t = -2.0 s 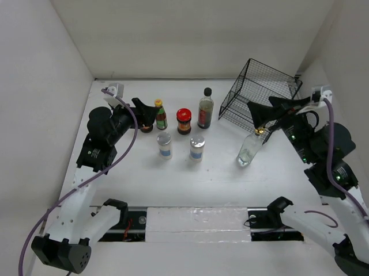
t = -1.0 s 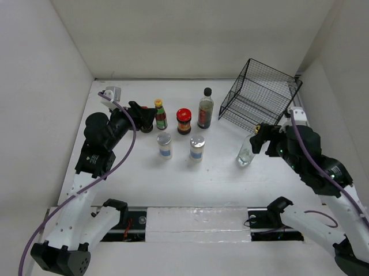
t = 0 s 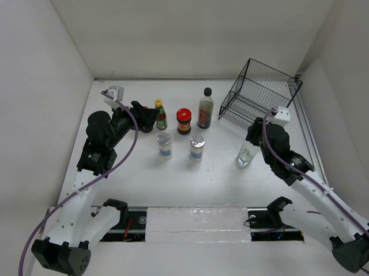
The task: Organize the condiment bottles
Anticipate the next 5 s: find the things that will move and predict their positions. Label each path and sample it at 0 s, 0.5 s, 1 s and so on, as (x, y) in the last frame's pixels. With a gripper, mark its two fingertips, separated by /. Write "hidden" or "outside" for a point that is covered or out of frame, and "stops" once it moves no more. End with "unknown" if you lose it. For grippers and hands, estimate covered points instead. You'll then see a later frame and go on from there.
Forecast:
clear glass bottle with gold spout: (249, 148) (248, 118) (247, 82) (262, 59) (266, 60) (266, 59) (258, 73) (255, 80) stops
robot's right gripper: (250, 127)/(260, 129) (250, 117)/(258, 119) (252, 38)/(261, 41) (272, 16)/(280, 17) (274, 21)/(283, 21) (269, 23)/(277, 23) (261, 37)/(268, 37) (255, 56)/(262, 56) (254, 51)/(270, 51) (265, 42)/(265, 42) (210, 95)/(220, 87)

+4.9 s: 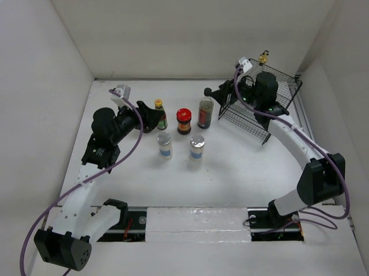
dark sauce bottle with black cap: (205, 110) (205, 110) (205, 109) (204, 108) (217, 93) (273, 64) (286, 71) (282, 85) (276, 93) stops
robot's right gripper: (211, 93)/(219, 86) (199, 102)/(209, 95) (198, 95)/(205, 90) (200, 95)/(205, 92) (215, 66)/(221, 64) (289, 37)/(298, 39) (301, 43)/(309, 46) (293, 62)/(300, 64) (284, 75)/(290, 78) (280, 68)/(297, 74) (264, 61)/(269, 62)

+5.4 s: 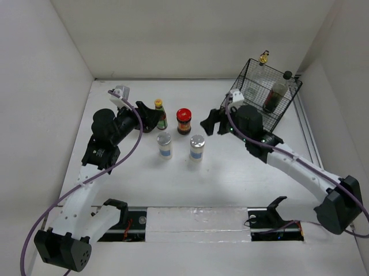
silver-lidded shaker with blue label: (197, 148) (208, 132) (221, 113) (233, 94) (243, 85) (245, 86) (243, 95) stops
silver-lidded shaker with blue label: (165, 145) (165, 145) (165, 145) (165, 145) (165, 145) (165, 145) (165, 145) (165, 145) (165, 145) (165, 145) (179, 130)
robot's left gripper: (149, 109)/(162, 110) (148, 109)/(162, 111) (148, 109)/(162, 111) (149, 109)/(162, 111) (149, 109)/(162, 111) (149, 110)/(162, 111) (149, 110)/(163, 111) (149, 110)/(162, 111) (132, 113)/(149, 108) stops
robot's right gripper: (202, 121)/(218, 117) (189, 149)/(205, 141) (193, 141)/(205, 137) (230, 88)/(244, 89) (247, 73)/(261, 76) (243, 76)/(256, 79) (238, 84)/(253, 86) (238, 73)/(249, 74) (172, 139)/(185, 127) (160, 149)/(171, 138) (168, 139)/(177, 131)

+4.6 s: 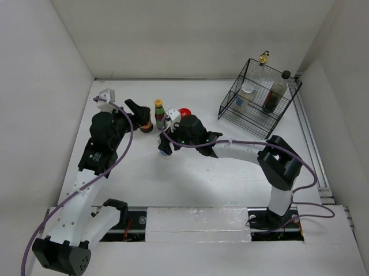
silver-lidded shaker with blue label: (165, 145) (182, 127) (264, 84) (262, 91) (259, 101) (257, 105) stops
green-labelled bottle with yellow cap: (161, 115) (161, 115) (161, 115) (161, 115) (161, 115) (161, 115) (161, 115) (161, 115) (161, 115) (165, 120) (224, 93)
robot's left gripper: (131, 113)/(148, 108) (134, 113)/(151, 108) (137, 112)/(154, 109) (138, 112)/(155, 109) (139, 113)/(156, 110) (139, 112)/(156, 109) (135, 111)/(151, 108) stops
robot's right gripper: (158, 147)/(168, 138) (178, 123)/(189, 117) (257, 78)/(271, 81) (263, 81)/(276, 85) (256, 92)/(268, 96) (254, 90)/(270, 96) (201, 89)/(208, 86) (152, 115)/(162, 105) (153, 109)/(161, 103) (159, 111)/(164, 107) (226, 75)/(233, 73)

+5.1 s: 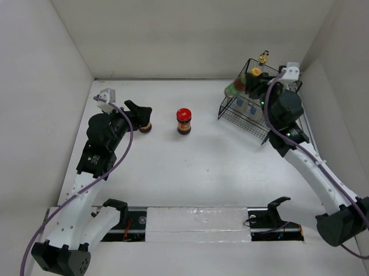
green-labelled bottle with yellow cap: (241, 84) (276, 99) (278, 102) (272, 104) (267, 109) stops
sauce jar with red lid: (184, 121) (184, 121) (184, 121) (184, 121) (184, 121) (184, 121) (184, 121) (184, 121) (190, 117) (220, 94) (240, 96)
robot's right gripper: (246, 72)/(254, 73) (289, 83)/(297, 86) (291, 82)/(298, 86) (282, 87)/(289, 90) (272, 95)/(279, 98) (271, 81)/(282, 86) (185, 119)/(200, 112) (177, 120)/(191, 113) (179, 123)/(191, 117) (221, 83)/(236, 81) (233, 88)/(248, 89)

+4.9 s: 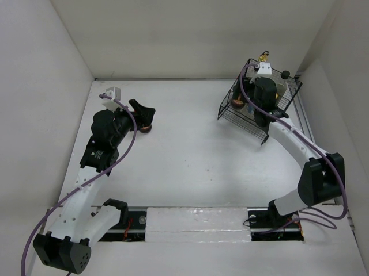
sauce jar with red lid: (240, 95) (236, 103) (235, 106) stops
sauce jar with red lid: (144, 120) (144, 120) (144, 120) (144, 120) (144, 120) (142, 119) (155, 115) (195, 105) (255, 106) (265, 111) (262, 117)
robot's left gripper: (138, 111)/(153, 109) (138, 111)/(153, 108) (138, 111)/(153, 108) (132, 111)/(147, 107) (122, 110)/(139, 105) (124, 110)/(140, 106) (125, 110)/(141, 106) (133, 110)/(149, 106) (142, 110)/(157, 109) (144, 110)/(158, 109) (145, 111)/(160, 110)
robot's right gripper: (234, 87)/(249, 88) (230, 97)/(244, 98) (226, 97)/(243, 98) (185, 91)/(201, 85) (139, 131)/(149, 119) (133, 124)/(144, 113) (135, 121)/(145, 115) (187, 102)/(197, 98) (255, 92)/(270, 97) (261, 104)/(274, 110) (257, 109)/(271, 115)

